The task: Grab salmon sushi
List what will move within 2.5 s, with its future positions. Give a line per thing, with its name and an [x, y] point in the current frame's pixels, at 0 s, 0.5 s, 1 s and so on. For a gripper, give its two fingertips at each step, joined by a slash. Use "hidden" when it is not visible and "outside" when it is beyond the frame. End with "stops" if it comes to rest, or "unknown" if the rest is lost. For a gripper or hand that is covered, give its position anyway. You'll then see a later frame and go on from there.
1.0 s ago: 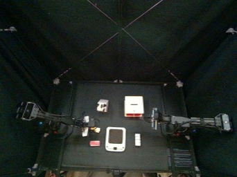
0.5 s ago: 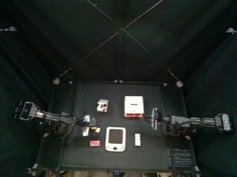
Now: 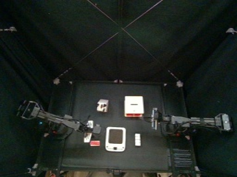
left gripper: [96, 136]/[97, 134] [95, 146]/[98, 138] [95, 147]/[97, 139] [95, 147]/[97, 139] stops

